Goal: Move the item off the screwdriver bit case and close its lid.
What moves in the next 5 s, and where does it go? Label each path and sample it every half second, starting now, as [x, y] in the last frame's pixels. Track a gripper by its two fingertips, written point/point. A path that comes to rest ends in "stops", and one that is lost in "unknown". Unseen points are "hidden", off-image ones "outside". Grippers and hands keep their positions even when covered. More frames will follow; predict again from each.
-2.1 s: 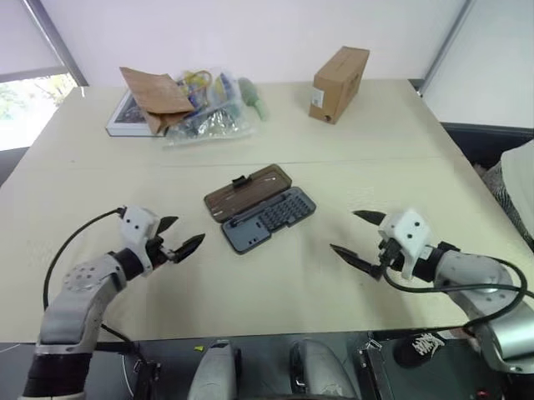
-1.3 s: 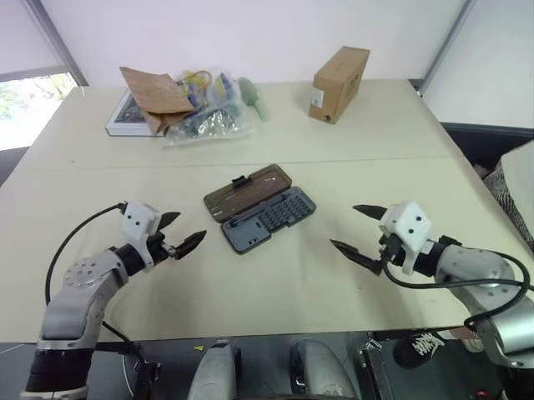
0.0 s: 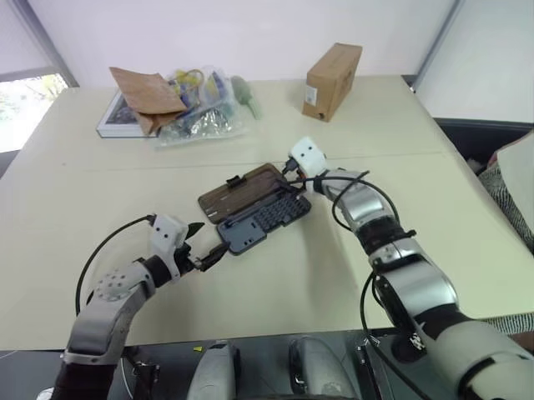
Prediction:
screwdriver bit case with tinted lid: [255, 208] [255, 208] [257, 207] [265, 205] [285, 215] [289, 232] stops
left gripper: [204, 223]/[230, 242] [204, 223]/[230, 242] [204, 221]/[231, 240] [204, 220]/[231, 240] [208, 215]/[234, 235] [209, 212]/[234, 233] [210, 209]/[235, 230] [211, 202]/[236, 224] [219, 199]/[243, 223] [244, 208]/[262, 234] [259, 230]/[265, 232]
right gripper: [285, 169]/[275, 178] [279, 170]/[271, 177] [278, 174]/[275, 181] [286, 178]/[283, 180] [308, 191]/[305, 193] [314, 204]/[309, 206] [320, 196]/[311, 202] [332, 183]/[318, 191] [345, 181]/[328, 192] [335, 187]/[318, 194] [327, 188]/[312, 191]

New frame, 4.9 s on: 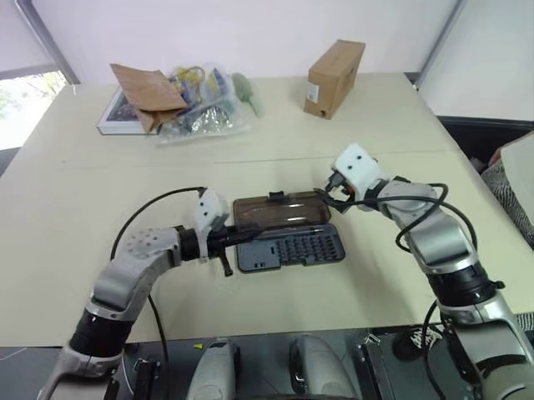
screwdriver bit case with tinted lid: [289, 232] [289, 232] [289, 232] [286, 232] [286, 232] [285, 231] [281, 229] [279, 227] [273, 222] stops
left gripper: [257, 226]/[266, 229] [262, 242]/[263, 244] [262, 254]/[263, 256] [262, 254]/[263, 256] [263, 253]/[264, 255] [264, 252]/[264, 253] [264, 249]/[264, 251] [263, 248]/[264, 250] stops
right gripper: [329, 187]/[313, 190] [322, 194]/[307, 195] [316, 198]/[301, 200] [314, 198]/[300, 202] [311, 198]/[300, 201] [310, 196]/[307, 197] [311, 193]/[309, 194] [310, 190]/[308, 191] [307, 183]/[305, 185] [309, 180]/[308, 182] [312, 181]/[311, 184]

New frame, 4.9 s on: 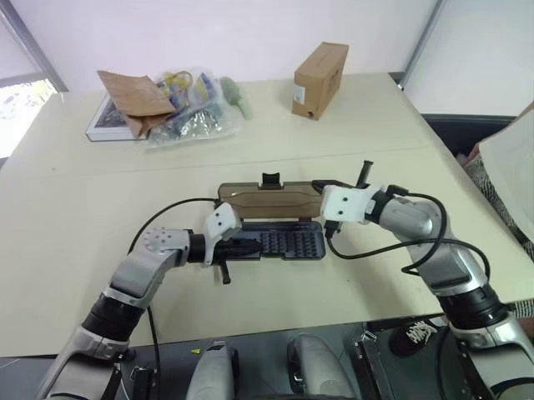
screwdriver bit case with tinted lid: [270, 220] [270, 218] [269, 219] [269, 219] [269, 219] [269, 219] [269, 219] [269, 219] [271, 220] [275, 221] [276, 229]
left gripper: [262, 245]/[263, 247] [262, 242]/[263, 243] [259, 232]/[259, 234] [255, 222]/[256, 224] [234, 143]/[235, 145] [228, 169]/[229, 172] [228, 188]/[229, 191] [231, 191]/[232, 194] [234, 192]/[235, 195] [239, 189]/[240, 191] [235, 200]/[236, 203]
right gripper: [312, 182]/[311, 184] [311, 179]/[310, 182] [310, 181]/[309, 184] [309, 183]/[308, 185] [309, 183]/[308, 185] [309, 182]/[308, 185] [308, 182]/[307, 186] [308, 182]/[306, 187] [325, 184]/[321, 216] [367, 202]/[357, 242] [372, 216]/[360, 256]

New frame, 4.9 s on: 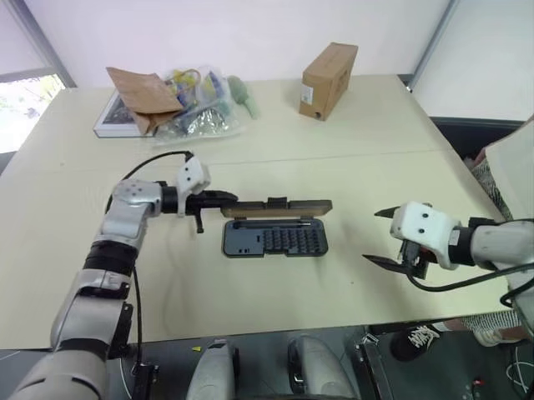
left gripper: [237, 197]/[238, 199] [228, 216]/[229, 218] [231, 180]/[232, 182] [252, 181]/[253, 183] [271, 188]/[272, 190] [276, 193]/[277, 195] [281, 198]/[281, 201] [284, 205]/[284, 208] [286, 211]/[285, 213] stops
right gripper: [374, 214]/[362, 255] [364, 222]/[353, 262] [352, 221]/[338, 252] [312, 228]/[303, 243] [272, 247]/[270, 249] [279, 261]/[278, 264] [280, 269]/[279, 271] [273, 266]/[272, 268] [273, 264]/[272, 266] [272, 262]/[271, 264] [272, 259]/[271, 262]

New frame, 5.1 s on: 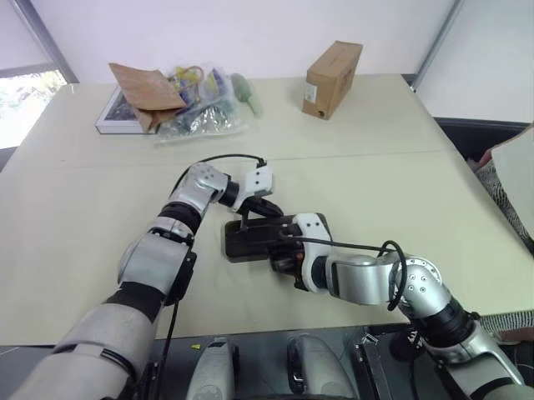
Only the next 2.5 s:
left gripper: [284, 214]/[283, 217] [283, 213]/[282, 215] [280, 214]/[280, 217] [276, 216]/[275, 219] [271, 202]/[270, 205] [241, 168]/[241, 171]
right gripper: [272, 258]/[271, 261] [269, 253]/[268, 255] [268, 252]/[267, 255] [269, 253]/[268, 256] [285, 253]/[284, 255] [332, 246]/[331, 249]

